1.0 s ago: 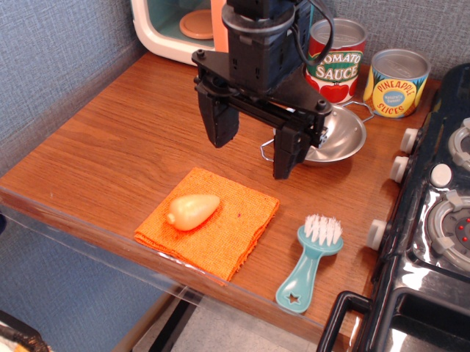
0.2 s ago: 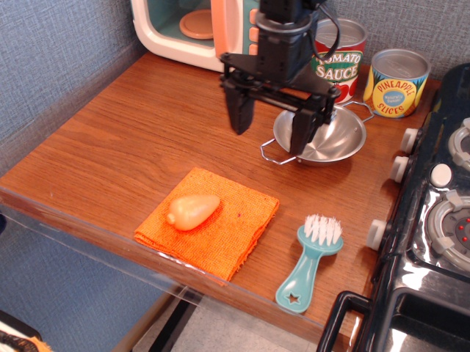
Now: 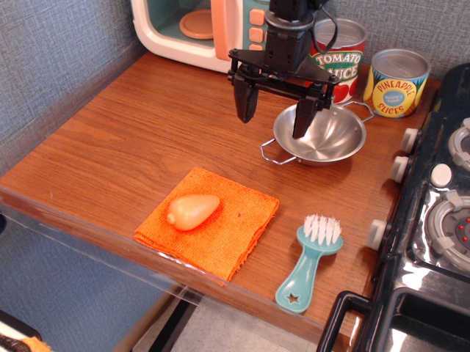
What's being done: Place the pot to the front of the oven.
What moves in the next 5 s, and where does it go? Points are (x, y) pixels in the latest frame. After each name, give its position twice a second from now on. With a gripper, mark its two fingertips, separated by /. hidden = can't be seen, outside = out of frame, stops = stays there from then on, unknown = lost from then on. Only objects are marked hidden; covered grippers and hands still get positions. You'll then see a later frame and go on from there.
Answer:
small steel pot: (319, 133) (319, 133) (319, 133) (305, 129) (314, 135) (267, 89) (184, 80) (160, 83) (148, 86) (141, 90) (138, 93)
black robot gripper: (245, 121)/(298, 137) (243, 129)/(295, 142) (241, 137)/(291, 146) (255, 141)/(280, 145) (269, 123)/(281, 125) (223, 81)/(233, 82) (138, 73)/(151, 74) (119, 76)/(130, 77) (106, 80)/(117, 81) (93, 66)/(127, 69) (90, 47)/(137, 54)

